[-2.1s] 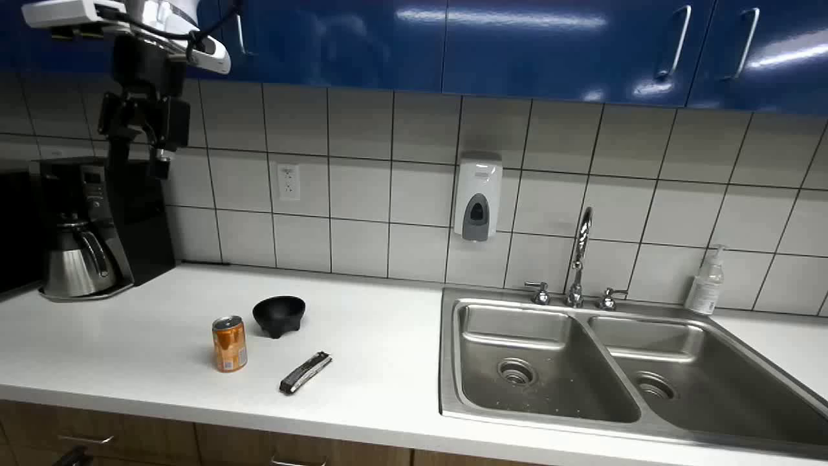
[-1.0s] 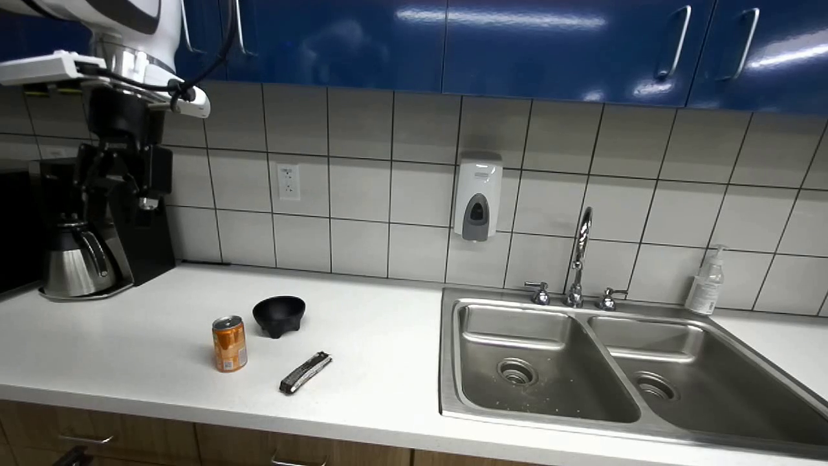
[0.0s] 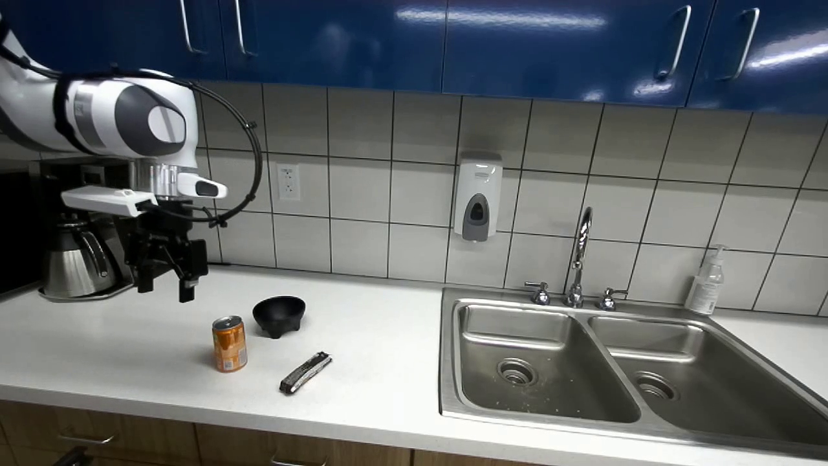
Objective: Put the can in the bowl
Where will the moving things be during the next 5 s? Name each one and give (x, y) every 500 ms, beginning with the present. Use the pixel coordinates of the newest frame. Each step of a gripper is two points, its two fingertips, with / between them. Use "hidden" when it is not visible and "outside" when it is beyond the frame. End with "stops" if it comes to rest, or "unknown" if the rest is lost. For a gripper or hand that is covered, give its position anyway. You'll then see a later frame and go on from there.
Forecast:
orange soda can: (229, 344) (229, 344) (229, 344) (229, 344) (229, 344) (229, 344) (229, 344) (229, 344) (229, 344) (231, 342) (246, 327)
gripper: (187, 299)/(146, 292) (228, 313)/(191, 307) (244, 322)/(210, 316) (240, 322)/(205, 316) (244, 327)/(210, 321) (244, 336)/(210, 330) (242, 341)/(208, 336) (242, 341)/(208, 336) (248, 344)/(214, 340) (245, 349)/(221, 345) (263, 328)/(240, 325)

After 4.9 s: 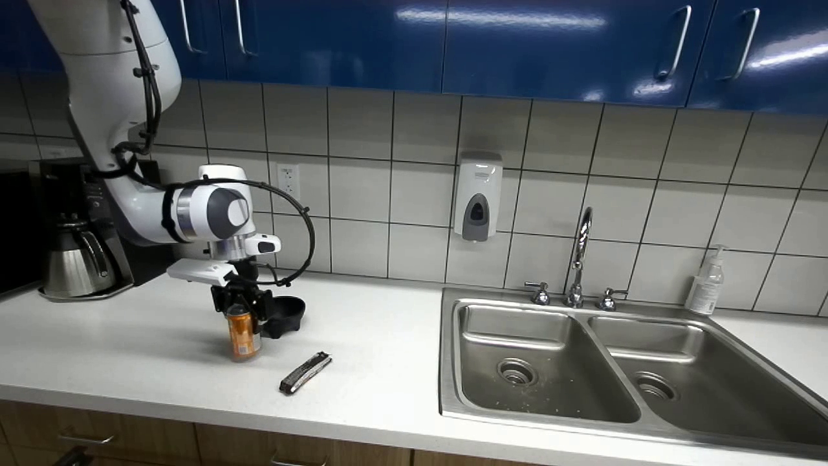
orange soda can: (242, 333) (273, 291) (281, 287) (288, 292) (288, 294) (284, 297) (279, 300) (275, 304) stops
gripper: (259, 335)/(236, 331) (289, 294)/(268, 290) (295, 291)/(276, 287) (301, 297)/(283, 293) (302, 299)/(285, 294) (292, 302)/(274, 297) (287, 309)/(270, 305) (288, 311)/(270, 306) (290, 314)/(265, 308) (285, 301)/(260, 294) (273, 285)/(248, 278)

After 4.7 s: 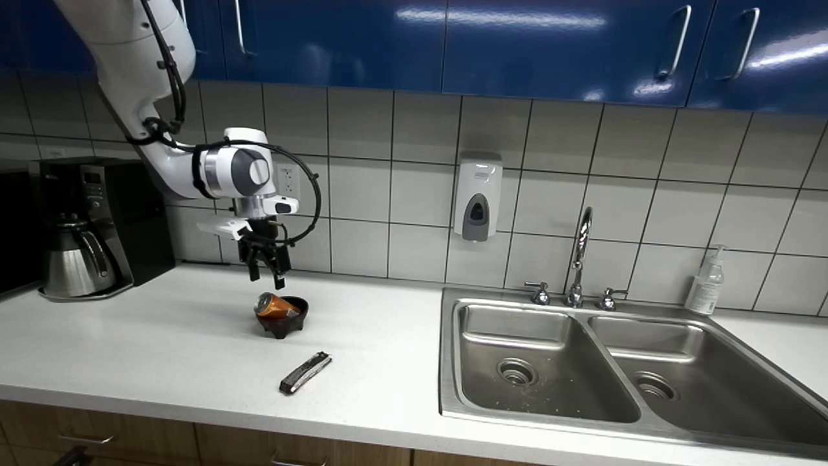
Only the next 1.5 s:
gripper: (281, 288)/(256, 281) (266, 292)/(240, 284) (251, 312)/(222, 301) unknown

